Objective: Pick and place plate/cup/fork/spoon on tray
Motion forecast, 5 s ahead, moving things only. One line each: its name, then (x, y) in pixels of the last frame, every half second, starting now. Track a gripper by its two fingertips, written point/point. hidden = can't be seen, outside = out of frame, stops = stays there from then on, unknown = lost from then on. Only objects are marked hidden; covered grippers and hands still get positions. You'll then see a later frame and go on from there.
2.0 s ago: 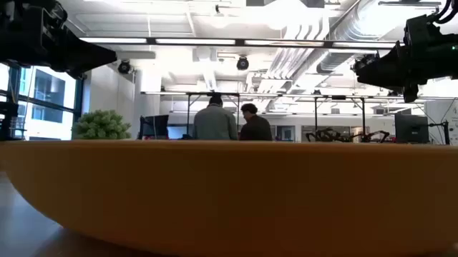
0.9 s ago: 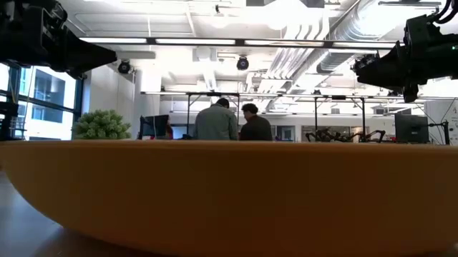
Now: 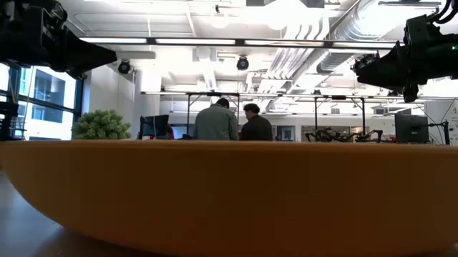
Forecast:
robot's right gripper: (356, 73)/(357, 79) (356, 73)/(357, 79) (356, 73)/(357, 79) (356, 73)/(357, 79) (355, 63)/(356, 69) outside/(367, 6) outside outside outside outside outside

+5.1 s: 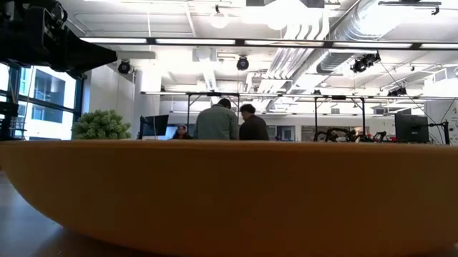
purple textured cup: hidden hidden hidden hidden hidden (397, 67) (329, 84) (301, 89) (292, 100) (295, 112) (296, 122)
robot's right gripper: outside outside outside outside outside (373, 26)/(373, 26) (314, 59)/(314, 59) (292, 70)/(292, 70) (292, 79)/(292, 79) (295, 87)/(295, 87) (298, 99)/(298, 99)

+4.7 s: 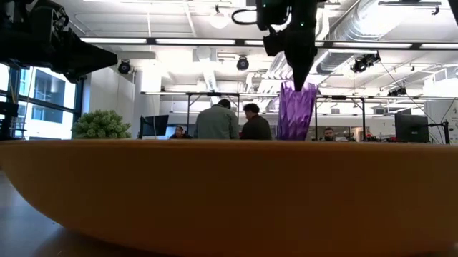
purple textured cup: (296, 116) (296, 126) (296, 127) stops
robot's left gripper: (118, 60)/(117, 58) (118, 60)/(117, 58) (118, 60)/(117, 58) (118, 60)/(117, 58) (118, 60)/(117, 58) (118, 60)/(117, 58) (118, 61)/(117, 58) (118, 60)/(117, 58) (118, 59)/(117, 56) (118, 62)/(117, 56) (114, 26)/(110, 13)
robot's right gripper: (297, 92)/(297, 92) (297, 103)/(297, 103) (296, 104)/(296, 104) (296, 106)/(296, 106) (296, 106)/(295, 106) (296, 104)/(296, 105) (285, 84)/(286, 86) (276, 54)/(280, 58) (272, 29)/(278, 36) (263, 9)/(271, 18) (258, 3)/(265, 12)

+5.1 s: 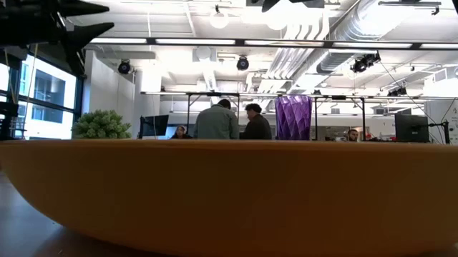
orange plate: (242, 198) (242, 198) (242, 198) (242, 198) (242, 198) (242, 198) (242, 198) (242, 198) (241, 182) (235, 99) (233, 37)
robot's left gripper: (113, 21)/(109, 9) outside (151, 5)/outside (162, 40)/(166, 19) (158, 87)/(165, 66) (163, 118)/(172, 96) (167, 145)/(178, 125) (168, 168)/(180, 151) (162, 172)/(169, 164) (171, 160)/(171, 159) (188, 124)/(188, 124)
robot's right gripper: (254, 4)/(262, 12) outside outside outside stops

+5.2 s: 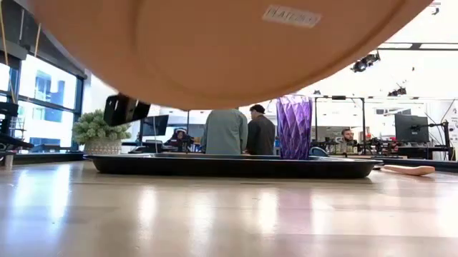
orange plate: (233, 18) (243, 50) (234, 82) (226, 114) (220, 140) (225, 141) (228, 144) (231, 152) (232, 153) stops
robot's left gripper: (194, 102)/(194, 102) (189, 111)/(189, 110) (191, 121)/(191, 121) (184, 126)/(184, 126) (186, 137)/(186, 137) (190, 131)/(190, 131) (189, 145)/(189, 145) (191, 151)/(191, 151) stops

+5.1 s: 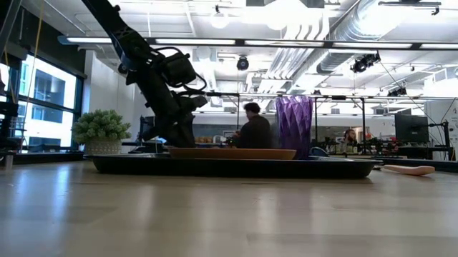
robot's left gripper: (190, 152)/(194, 149) (187, 147)/(191, 144) (177, 147)/(181, 145) (182, 105)/(186, 102) (178, 70)/(181, 66) (177, 64)/(180, 59) stops
robot's right gripper: outside outside outside (295, 3)/(301, 8) outside (342, 17)/(352, 22) (399, 68)/(413, 68) (414, 114)/(430, 114) (424, 139)/(438, 139) (404, 140)/(416, 140) (387, 141)/(397, 141)

